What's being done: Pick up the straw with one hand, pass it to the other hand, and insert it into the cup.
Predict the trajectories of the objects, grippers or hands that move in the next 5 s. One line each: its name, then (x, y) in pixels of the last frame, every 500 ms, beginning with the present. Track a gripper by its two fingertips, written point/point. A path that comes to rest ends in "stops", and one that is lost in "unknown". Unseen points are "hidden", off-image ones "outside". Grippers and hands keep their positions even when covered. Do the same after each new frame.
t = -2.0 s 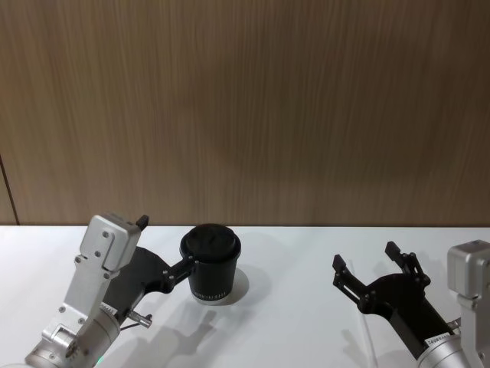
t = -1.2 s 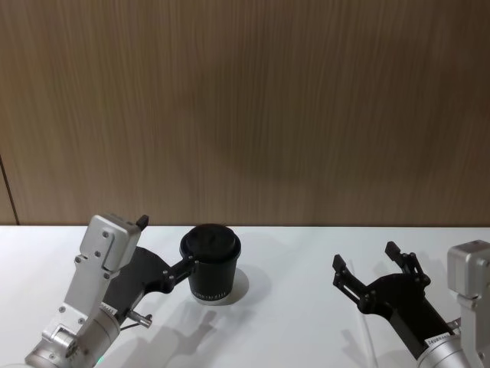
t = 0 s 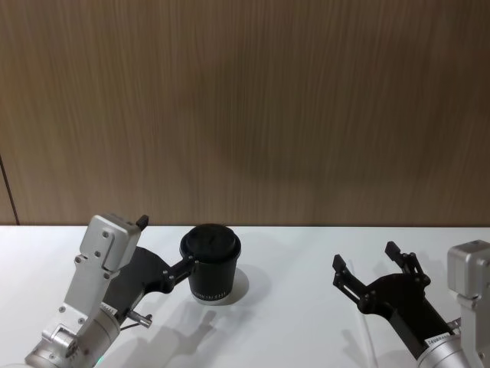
robot's right gripper: (339, 258)/(390, 244) (339, 258)/(390, 244) (343, 264)/(395, 250) (346, 283)/(397, 266) (344, 305)/(393, 289) (344, 330)/(393, 315) (345, 335)/(394, 316) (343, 340)/(392, 324) (345, 345)/(394, 330) (346, 355)/(395, 340) (345, 358)/(393, 344)

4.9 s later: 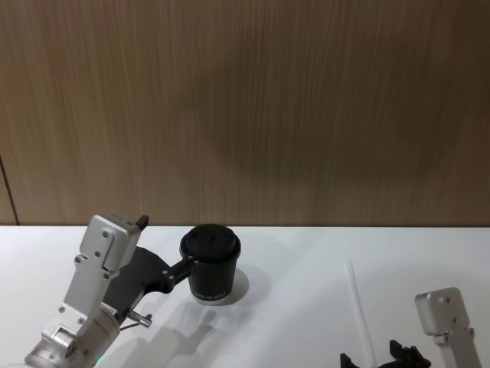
white straw: (362, 315) (362, 315) (362, 315) (362, 315) (362, 315) (362, 315) (362, 315) (356, 314) (348, 314) (344, 314) (341, 309)
robot's right gripper: (345, 358)/(393, 344) (348, 358)/(388, 345) (351, 357)/(384, 346) (353, 357)/(381, 348) (356, 356)/(379, 349) (358, 356)/(377, 350) (361, 356)/(375, 351) (363, 356)/(374, 352) (366, 355)/(372, 353) stops

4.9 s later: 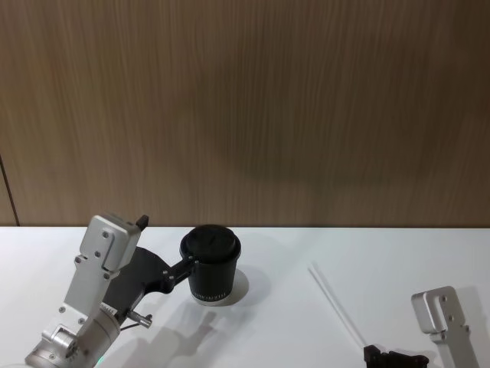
white straw: (341, 314) (344, 288) (339, 255) (324, 215) (309, 174) (301, 146) (295, 130) (291, 123) stops
robot's left gripper: (147, 217)/(195, 244) (147, 217)/(195, 244) (147, 217)/(195, 244) (147, 217)/(195, 244) (147, 217)/(195, 244) (147, 217)/(195, 244) (147, 217)/(195, 244) (147, 217)/(195, 244) (153, 205)/(202, 233) (173, 170)/(221, 202) (197, 138)/(242, 169)
robot's right gripper: (369, 355)/(371, 354) (371, 337)/(373, 337) (373, 300)/(375, 299) (370, 261)/(372, 260) (357, 231)/(358, 230) (349, 210)/(351, 209) (346, 199)/(347, 198) (342, 195)/(344, 194) stops

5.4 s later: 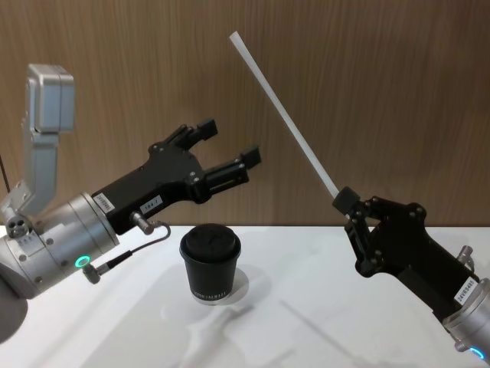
white straw: (289, 120) (289, 120) (289, 120) (289, 120) (289, 120) (287, 122) (286, 123) (284, 124) (283, 125) (274, 125) (253, 127)
robot's left gripper: (215, 122)/(257, 149) (230, 113)/(270, 136) (247, 109)/(286, 125) (260, 104)/(298, 115) (268, 103)/(306, 112) (278, 104)/(304, 109) (285, 107)/(292, 108) (286, 108)/(289, 109) (286, 109)/(288, 109) (285, 108)/(287, 108) (276, 113)/(278, 113)
robot's right gripper: (341, 193)/(343, 192) (341, 193)/(343, 192) (341, 193)/(343, 192) (341, 193)/(343, 192) (341, 193)/(343, 192) (341, 193)/(343, 192) (341, 193)/(343, 192) (341, 193)/(343, 192) (341, 193)/(343, 192) (330, 197)/(346, 182) (318, 206)/(356, 172)

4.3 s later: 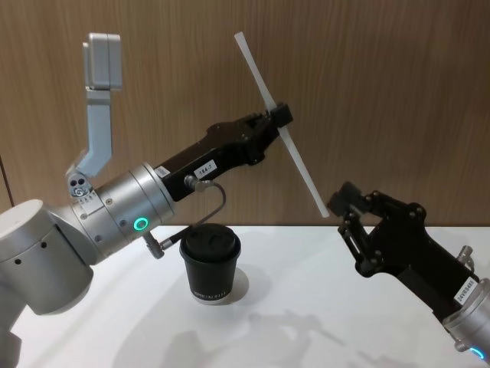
white straw: (282, 125) (261, 126) (241, 127) (210, 128) (181, 132) (171, 139) (170, 147) (172, 154) (176, 158) (181, 160) (185, 163)
robot's left gripper: (285, 108)/(287, 108) (283, 109)/(284, 110) (260, 115)/(262, 116) (214, 115)/(217, 116) (182, 119)/(184, 120) (173, 126)/(176, 127) (174, 134)/(176, 135) (174, 141)/(177, 142) (179, 145)/(181, 146) (183, 147)/(185, 148) (189, 149)/(191, 150)
robot's right gripper: (336, 194)/(344, 187) (322, 202)/(352, 176) (315, 211)/(361, 170) stops

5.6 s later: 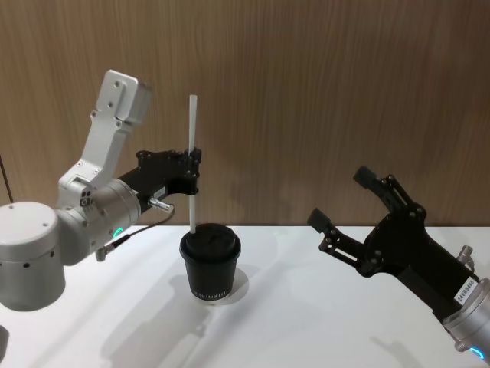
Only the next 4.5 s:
white straw: (192, 165) (195, 189) (198, 213) (196, 221) (194, 229) stops
robot's left gripper: (195, 151)/(197, 152) (199, 153)/(201, 154) (198, 155)/(205, 158) (189, 151)/(218, 163) (181, 149)/(226, 168) (181, 149)/(225, 170) (183, 148)/(227, 170) (189, 150)/(232, 176) (193, 156)/(235, 185) (195, 159)/(236, 189)
robot's right gripper: (315, 211)/(361, 170) (315, 211)/(361, 170) (315, 211)/(361, 170) (315, 211)/(361, 170) (315, 211)/(361, 170) (314, 193)/(361, 159) (307, 173)/(354, 155) (293, 167)/(339, 157) (288, 165)/(334, 157) (288, 164)/(333, 157)

